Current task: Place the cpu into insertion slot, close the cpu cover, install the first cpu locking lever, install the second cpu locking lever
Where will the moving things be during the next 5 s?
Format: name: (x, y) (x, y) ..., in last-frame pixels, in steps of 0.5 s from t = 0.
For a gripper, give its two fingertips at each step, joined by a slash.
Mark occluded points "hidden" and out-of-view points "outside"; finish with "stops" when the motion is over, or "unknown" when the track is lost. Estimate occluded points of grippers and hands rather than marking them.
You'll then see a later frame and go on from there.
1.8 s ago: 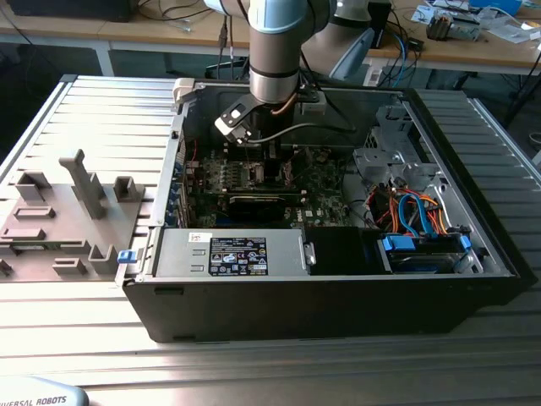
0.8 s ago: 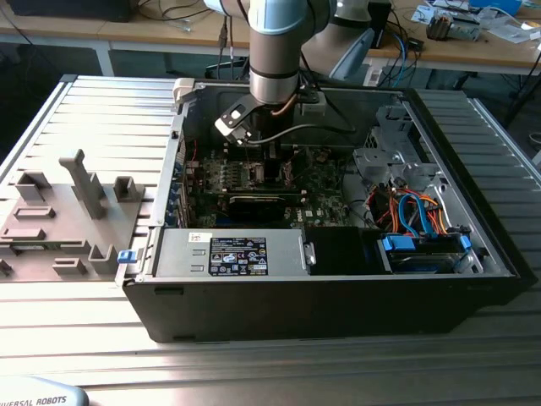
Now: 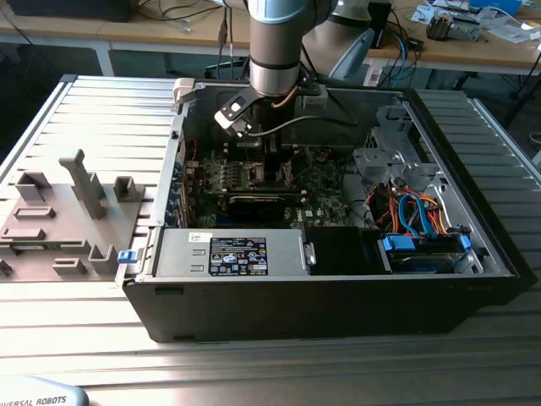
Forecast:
gripper: (270, 180)/(269, 163) (270, 177)/(269, 163) (271, 174)/(269, 168) (270, 173)/(270, 173) (272, 175)/(272, 175) (273, 176)/(273, 176) (275, 173)/(275, 173) (276, 165)/(276, 165) (277, 160)/(277, 160) (277, 154)/(277, 154) (278, 149)/(278, 149)

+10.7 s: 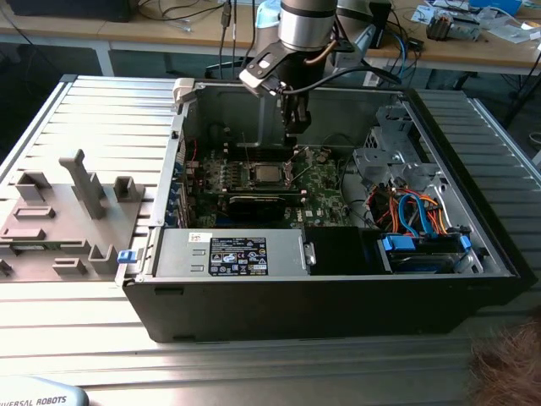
gripper: (289, 145)/(289, 145) (290, 145)/(290, 145) (292, 145)/(292, 145) (293, 145)/(293, 145) (294, 145)/(294, 145) (295, 145)/(295, 145) (296, 145)/(296, 145) (300, 146)/(300, 146) (301, 146)/(301, 146) stops

